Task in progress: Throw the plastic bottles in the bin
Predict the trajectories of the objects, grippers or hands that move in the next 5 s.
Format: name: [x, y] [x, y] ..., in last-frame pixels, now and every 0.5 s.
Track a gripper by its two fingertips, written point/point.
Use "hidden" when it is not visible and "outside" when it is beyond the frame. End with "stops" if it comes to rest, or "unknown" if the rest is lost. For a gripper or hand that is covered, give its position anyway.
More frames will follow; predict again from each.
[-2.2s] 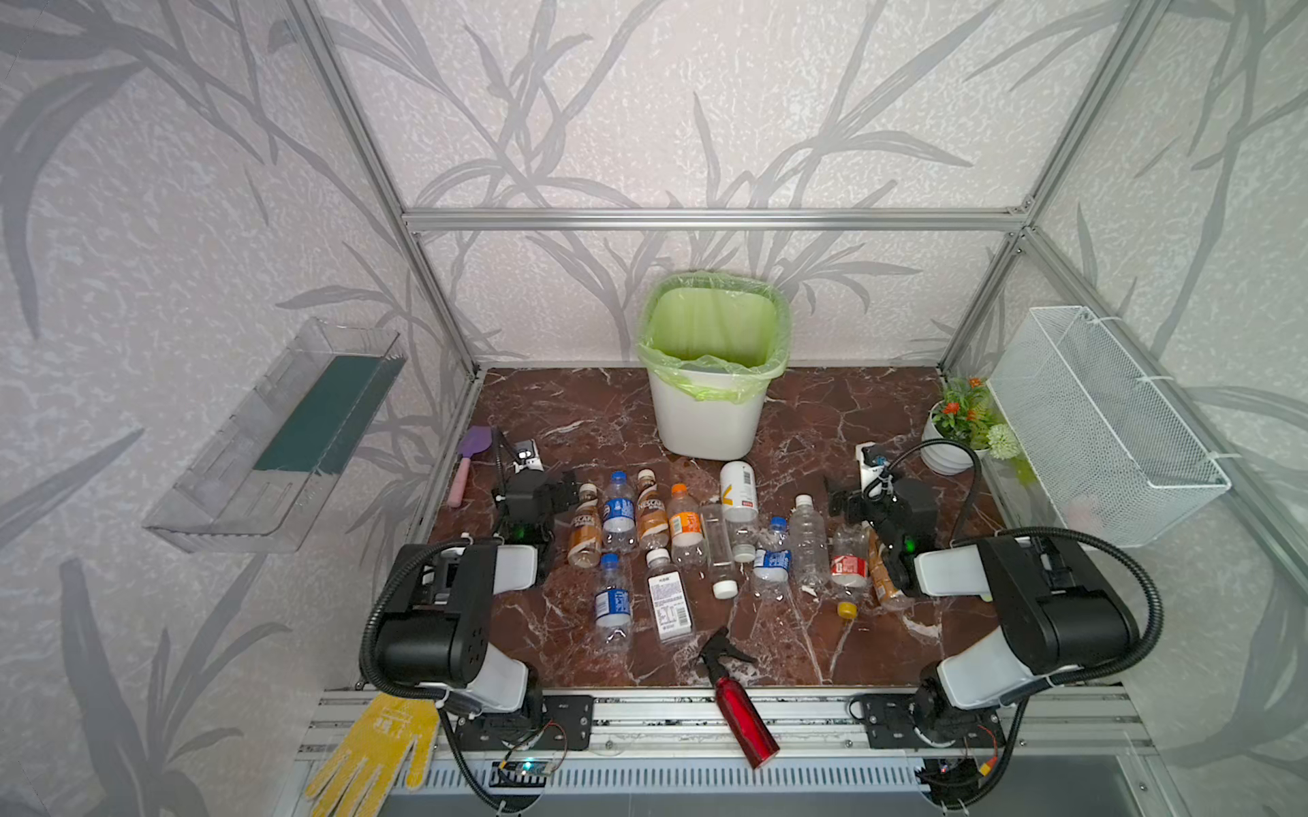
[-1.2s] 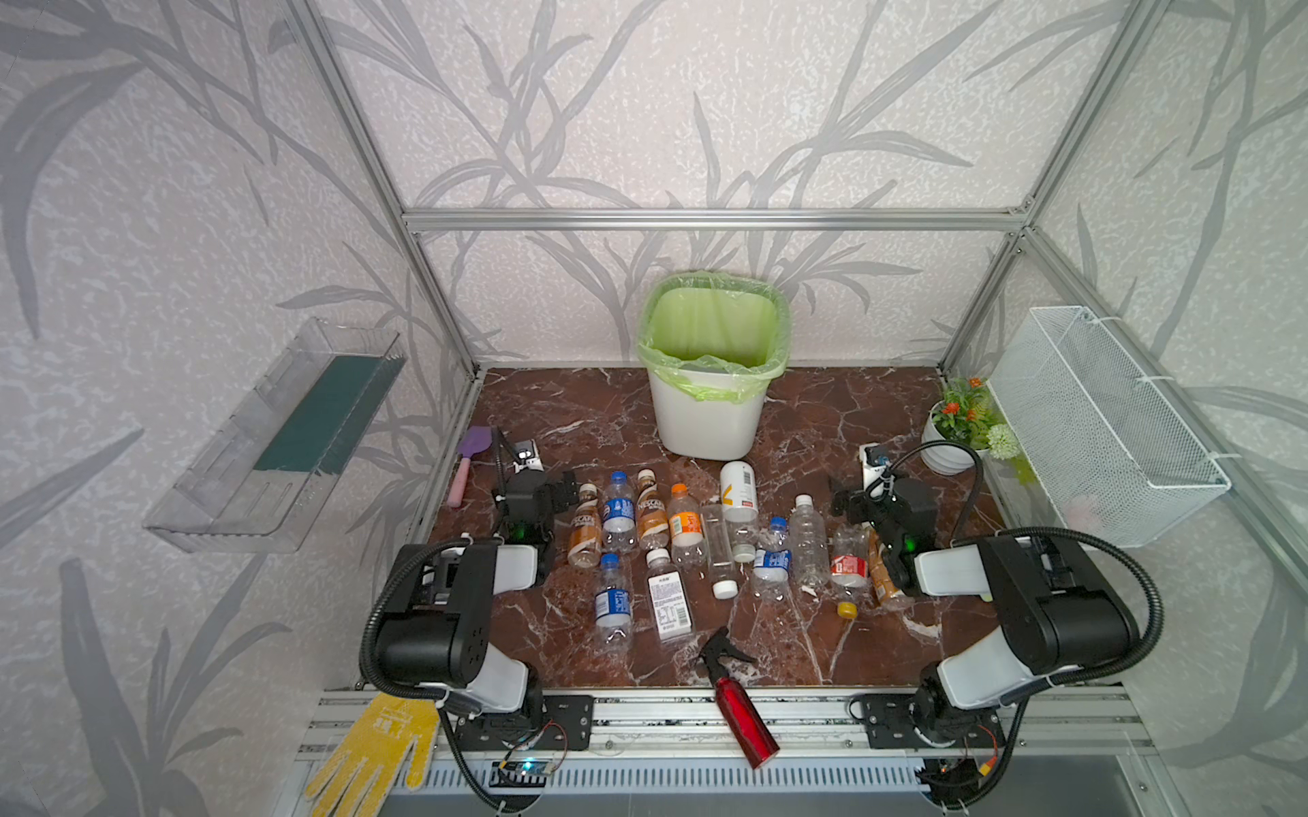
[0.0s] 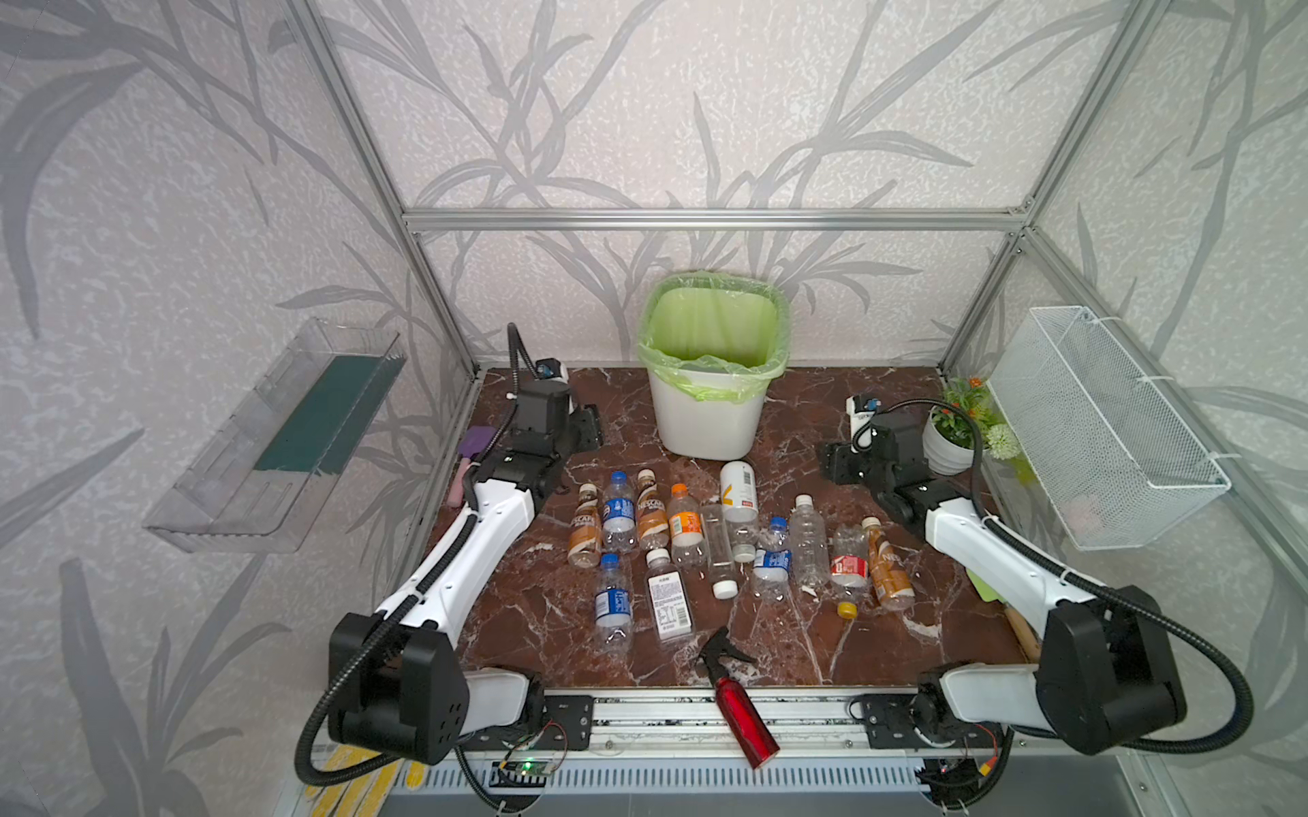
clear bottle with white cap: [809, 547] [809, 547] [809, 547] [807, 547] [809, 549] [819, 503] [831, 445] [822, 347] hidden hidden hidden
left gripper: [582, 411]/[597, 408] [605, 443]/[621, 441] [605, 441]/[621, 439] [605, 441]/[621, 441] [603, 443]/[620, 443] [589, 450]/[607, 450] [573, 458]/[592, 458] [556, 467]/[577, 467] [553, 490]/[578, 487] [552, 514]/[583, 512] [549, 527]/[581, 527]
right gripper: [820, 445]/[836, 445] [795, 484]/[813, 484] [795, 507]/[815, 507] [789, 521]/[817, 521] [791, 533]/[821, 531] [801, 496]/[832, 494] [813, 447]/[845, 446] [799, 355]/[835, 359] [784, 341]/[817, 347] [812, 415]/[835, 418] [816, 434]/[836, 436]

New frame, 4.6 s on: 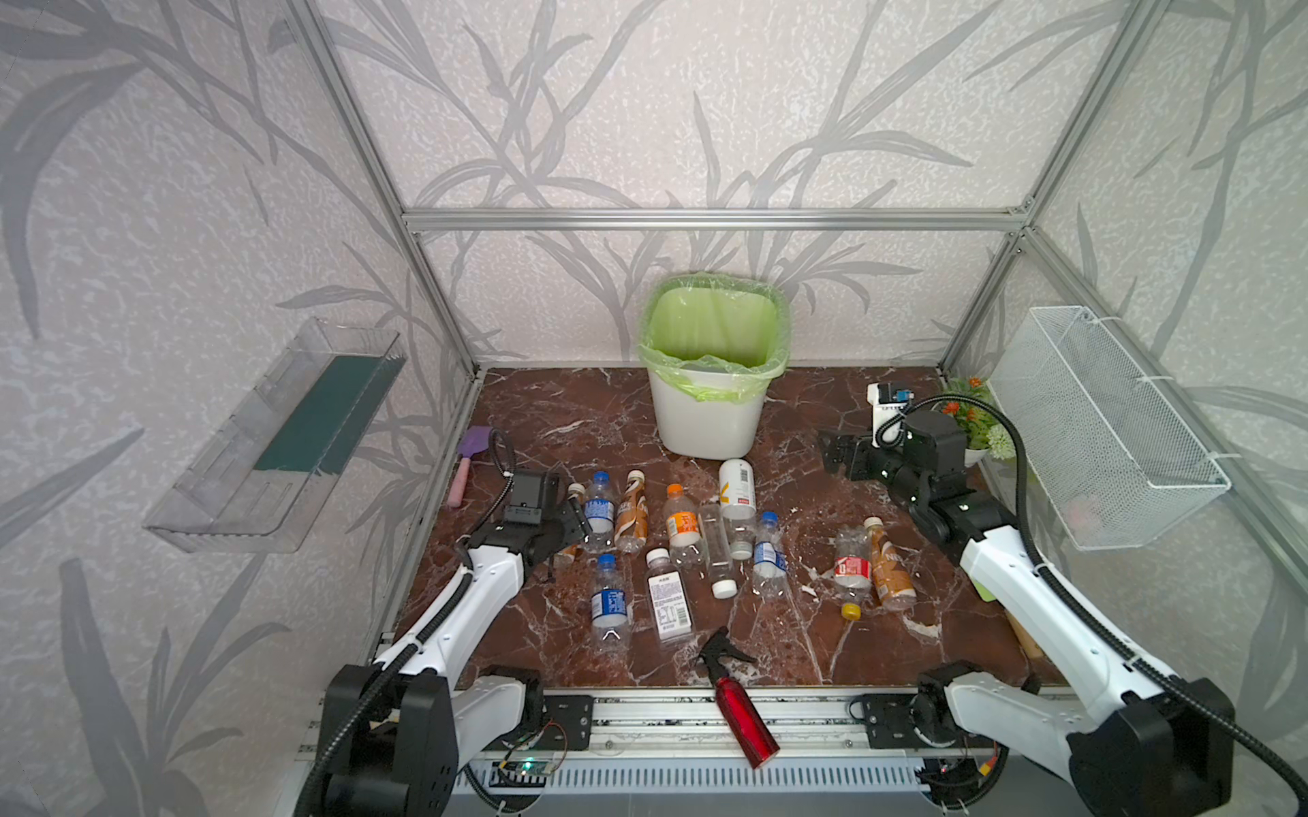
brown coffee bottle: [564, 529] [560, 527] [558, 527] [558, 527] [558, 527] [552, 517] [573, 405] hidden hidden hidden hidden
left gripper: [552, 521]/[585, 519] [548, 530]/[579, 530] [546, 531]/[575, 531] [546, 531]/[574, 531] [546, 531]/[574, 531] [542, 524]/[570, 524] [560, 435]/[591, 434] [610, 361]/[638, 358] [613, 366]/[636, 362] [552, 429]/[572, 425] [553, 435]/[573, 432]
right gripper: [820, 435]/[840, 437] [814, 433]/[835, 435] [812, 438]/[832, 440] [810, 443]/[830, 445] [808, 445]/[828, 447] [807, 445]/[828, 447] [806, 448]/[826, 450] [802, 449]/[822, 451] [789, 457]/[810, 458] [768, 473]/[788, 473] [752, 513]/[776, 513]

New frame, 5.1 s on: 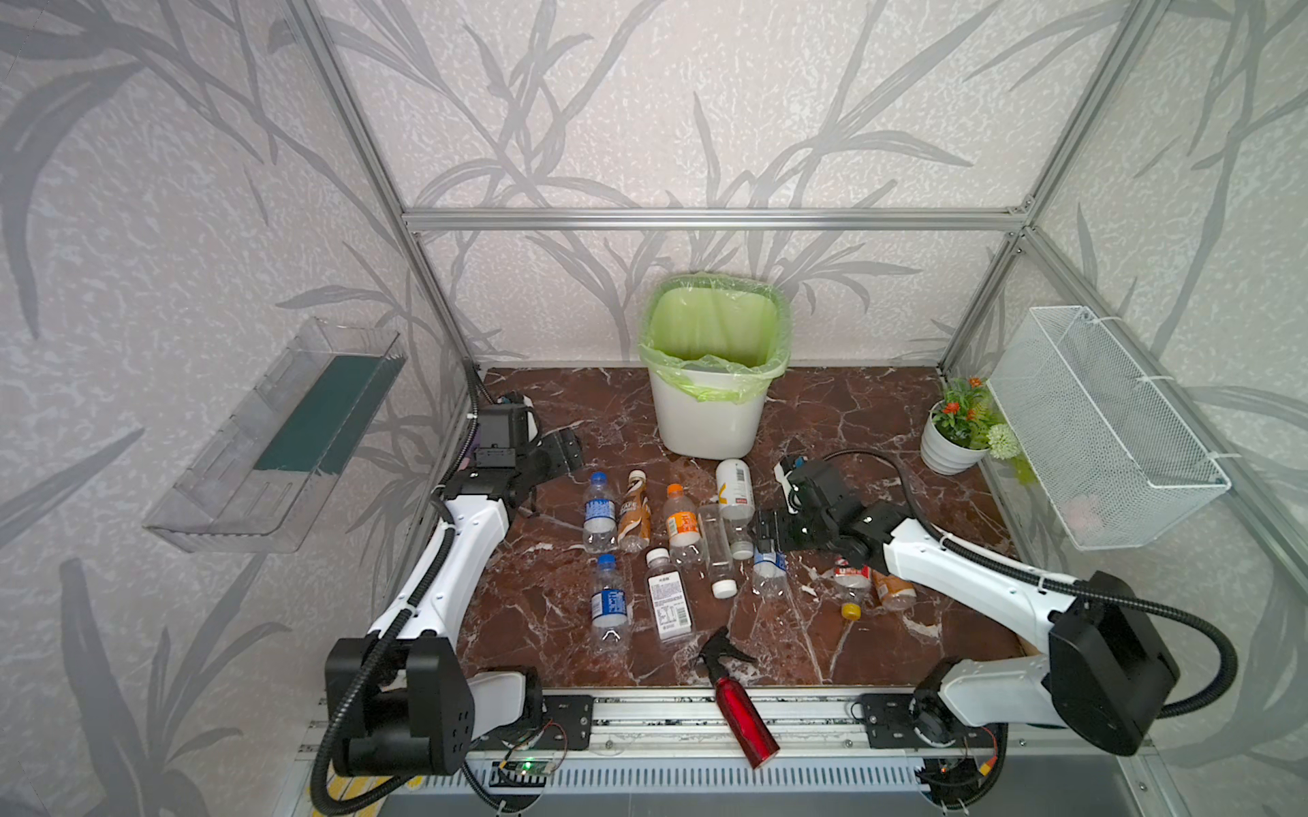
blue-label water bottle: [768, 556] [771, 556] [774, 554] [777, 549] [802, 517] [843, 453] [791, 294] [709, 374] hidden hidden hidden
left gripper: [554, 435]/[574, 433] [554, 435]/[574, 433] [555, 435]/[575, 433] [556, 435]/[576, 433] [558, 435]/[579, 433] [571, 440]/[591, 438] [577, 454]/[599, 452] [578, 470]/[603, 467] [579, 498]/[610, 492] [583, 505]/[613, 500] [584, 507]/[614, 503]
right gripper: [750, 519]/[775, 519] [753, 538]/[783, 538] [757, 551]/[789, 550] [764, 549]/[793, 547] [788, 527]/[818, 525] [827, 469]/[858, 471] [796, 305]/[832, 312] [828, 362]/[854, 375] [814, 446]/[835, 448] [808, 459]/[829, 461] [805, 466]/[826, 468]

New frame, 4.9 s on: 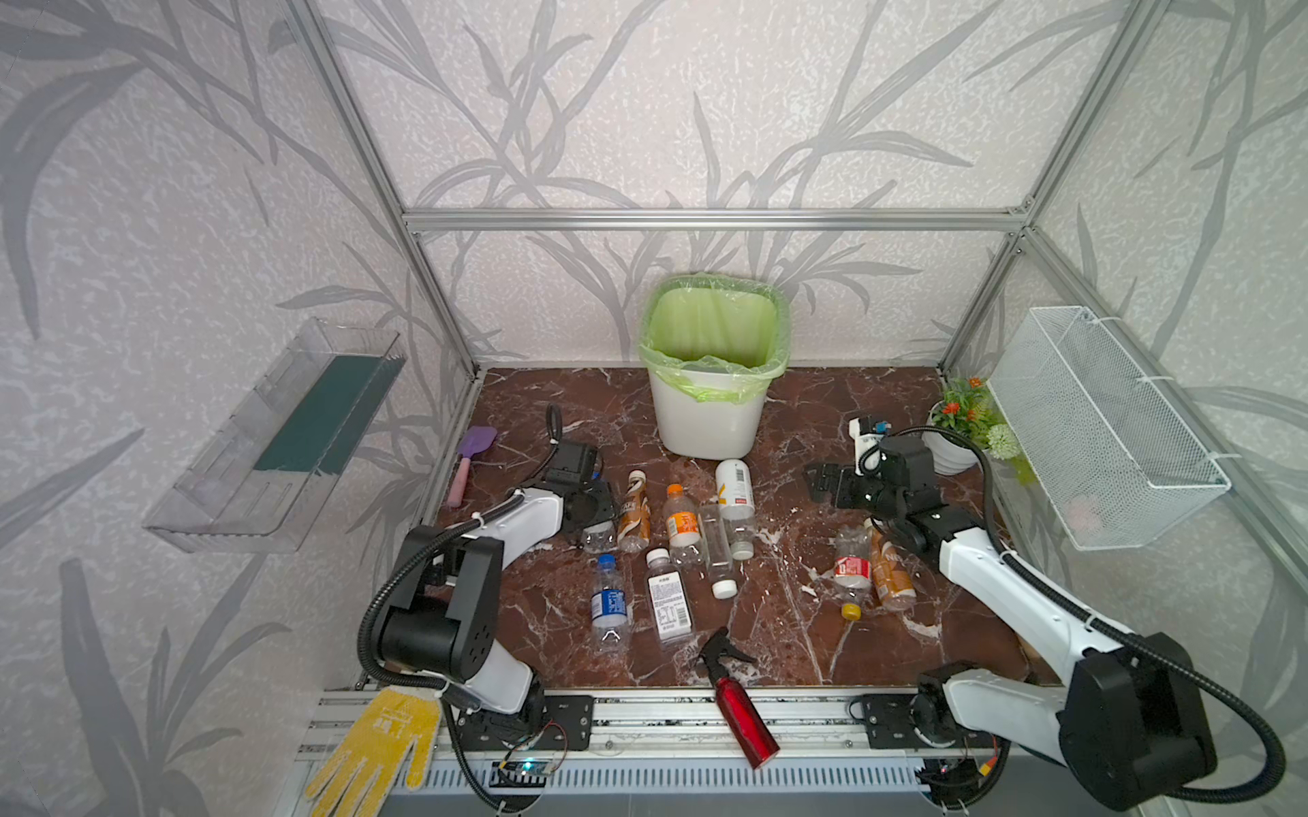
blue-label water bottle: [599, 513] [595, 507] [593, 458] [640, 400] [610, 455] [554, 505] [500, 548] [453, 587] [424, 604] stops
brown coffee bottle: [634, 515] [634, 515] [634, 515] [634, 515] [640, 513] [623, 508] [601, 499] [585, 481] [577, 462] [576, 442] [578, 422]
left gripper: [585, 509]/[615, 504] [581, 503]/[611, 499] [580, 460]/[611, 458] [654, 290]/[684, 286] [571, 344]/[595, 340] [540, 399]/[561, 396] [518, 458]/[540, 456] [489, 556]/[515, 550] [481, 571]/[507, 562] [464, 566]/[492, 556] [441, 584]/[470, 573]
right gripper: [805, 466]/[826, 468] [805, 466]/[826, 468] [804, 474]/[824, 476] [800, 473]/[820, 475] [793, 473]/[813, 474] [781, 475]/[801, 475] [773, 477]/[793, 477] [771, 479]/[792, 479] [768, 481]/[789, 481] [761, 483]/[782, 481] [752, 484]/[775, 479]

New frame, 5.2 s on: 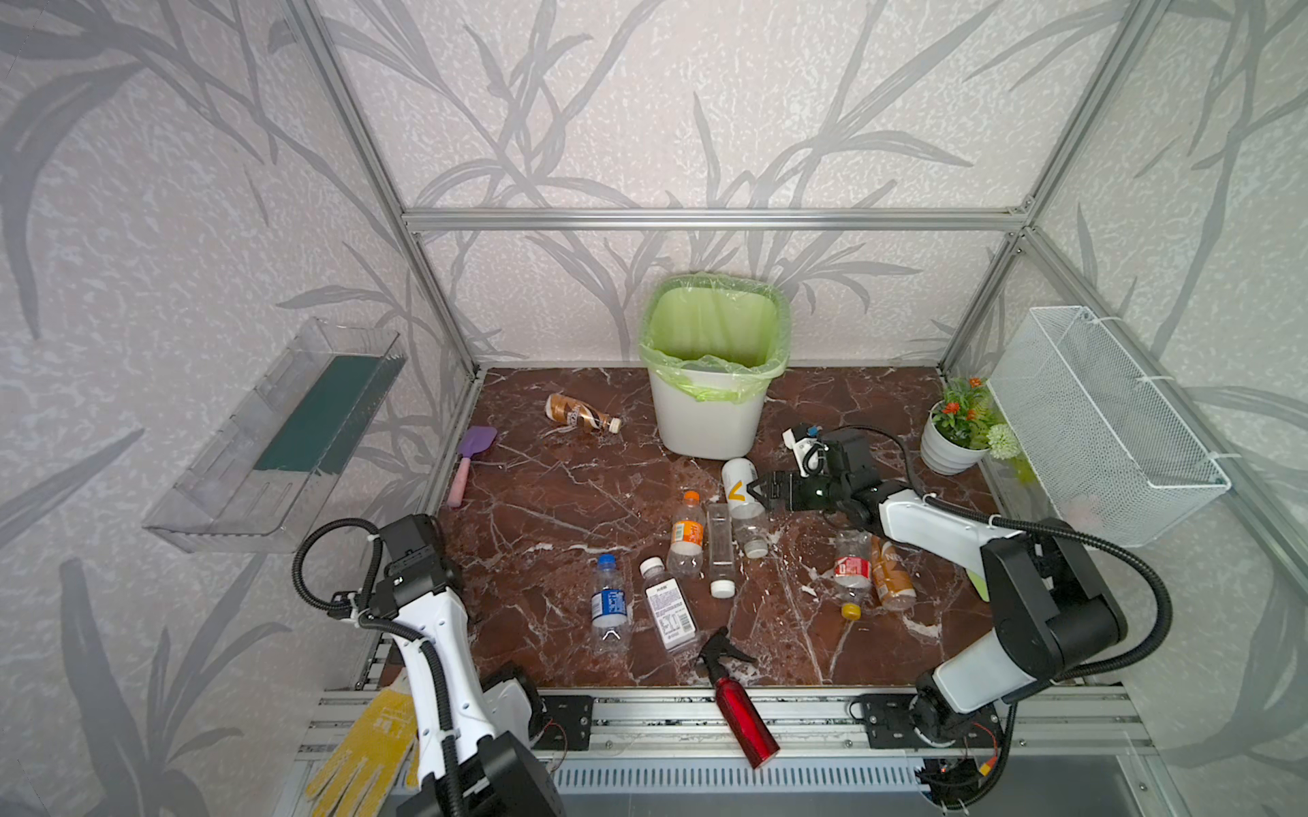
blue-label water bottle: [419, 603] [428, 588] [444, 575] [470, 547] [525, 453] [615, 278] [740, 362] hidden hidden hidden hidden
brown coffee bottle: [580, 415] [586, 405] [594, 395] [605, 388] stops
bottle with white and yellow label: [746, 504] [746, 504] [746, 504] [746, 504] [746, 504] [746, 504] [746, 504] [746, 504] [747, 505] [753, 507] [777, 492]
left gripper: [433, 588]/[462, 578] [426, 585]/[456, 568] [440, 578]/[469, 558] [470, 556]/[499, 535] [523, 474]/[550, 462] [599, 317]/[638, 310] [636, 308]/[664, 302] [519, 379]/[542, 367] [540, 420]/[561, 415] stops

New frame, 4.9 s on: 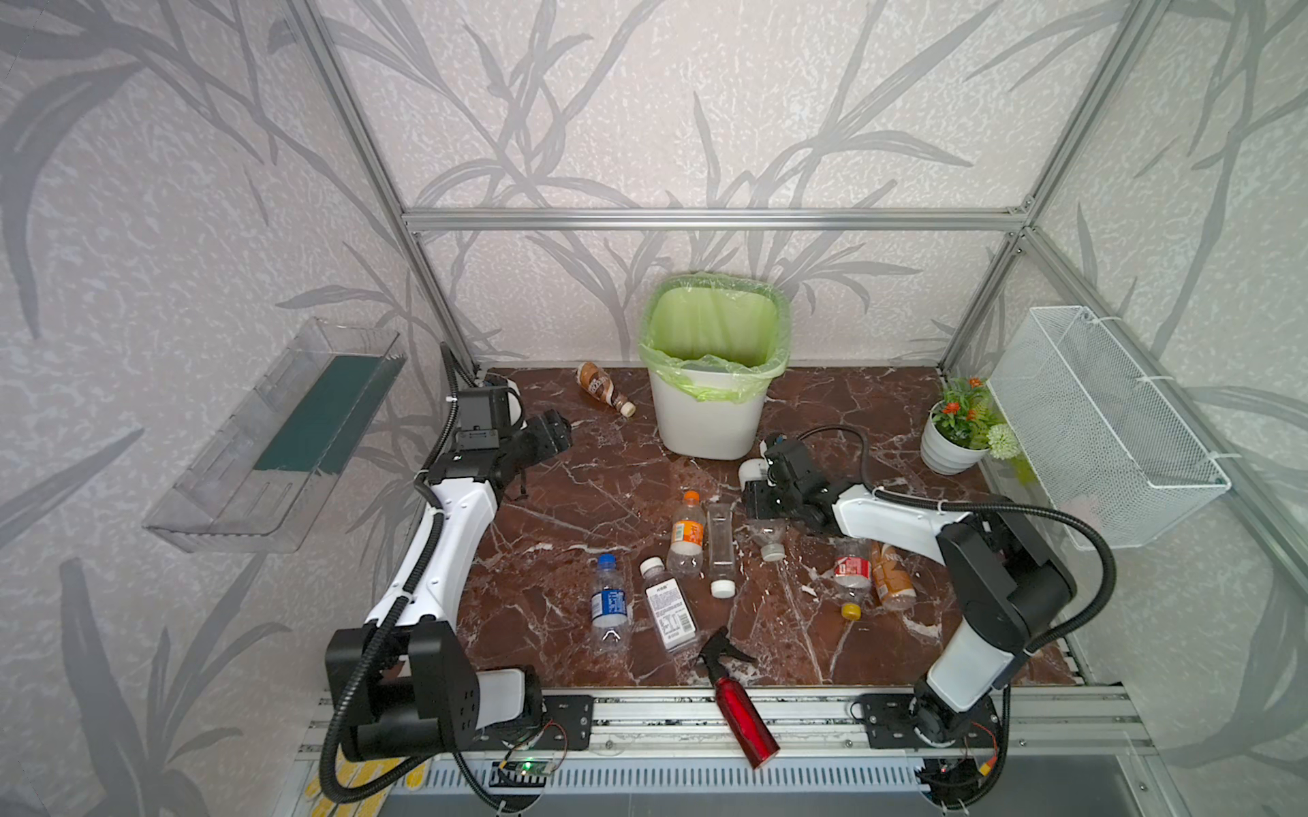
bottle with white and yellow label: [762, 507] [815, 453] [808, 249] [702, 322] [685, 350] [683, 370] hidden hidden hidden hidden hidden
blue-label water bottle: [611, 605] [611, 605] [611, 605] [611, 605] [611, 605] [611, 604] [611, 601] [610, 588] [608, 496] [680, 391] [730, 347]
left gripper: [540, 419]/[562, 415] [542, 417]/[562, 411] [543, 417]/[566, 411] [536, 440]/[560, 431] [572, 504]/[600, 498] [598, 567]/[628, 563] [595, 591]/[629, 589] [593, 584]/[628, 581] [593, 501]/[626, 499] [651, 345]/[681, 342] [654, 306]/[679, 302]
right gripper: [744, 490]/[775, 488] [795, 449]/[830, 453] [778, 243]/[822, 262] [790, 288]/[820, 301] [797, 416]/[820, 419] [791, 428]/[813, 430] [791, 437]/[813, 439] [790, 444]/[811, 446] [787, 451]/[807, 453] [783, 458]/[803, 460] [781, 460]/[801, 462]

